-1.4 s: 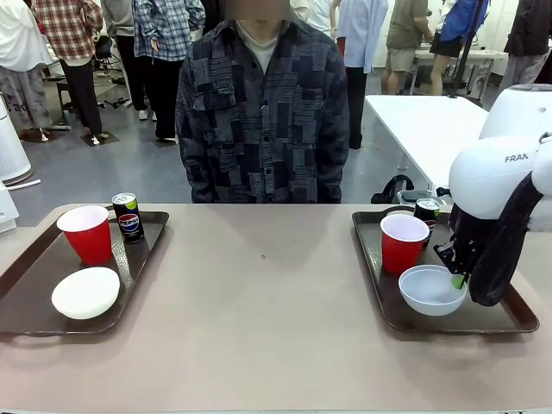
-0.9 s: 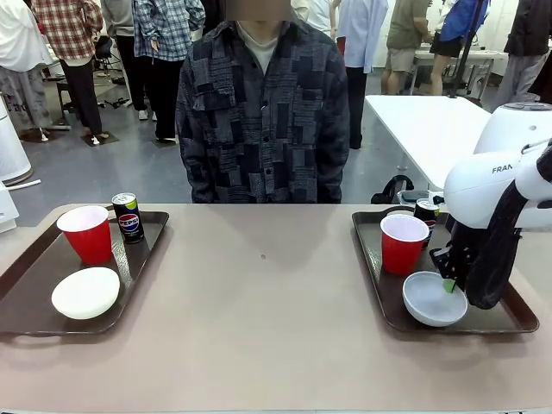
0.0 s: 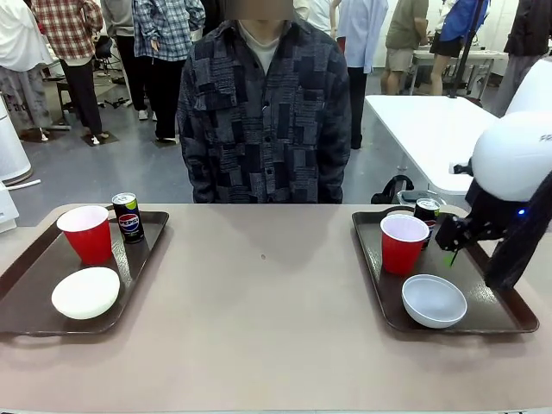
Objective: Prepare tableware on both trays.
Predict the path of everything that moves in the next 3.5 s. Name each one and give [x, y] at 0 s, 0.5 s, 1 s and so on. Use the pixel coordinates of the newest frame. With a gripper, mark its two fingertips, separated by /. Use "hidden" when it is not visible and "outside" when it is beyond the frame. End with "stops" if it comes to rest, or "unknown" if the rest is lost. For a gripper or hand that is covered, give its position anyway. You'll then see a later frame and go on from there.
robot's right gripper: [495, 262]/[447, 263] [507, 252]/[455, 251] [505, 256]/[454, 256] [499, 256]/[449, 252] [538, 237]/[502, 202] outside [549, 284]/[531, 241] outside/[535, 241]

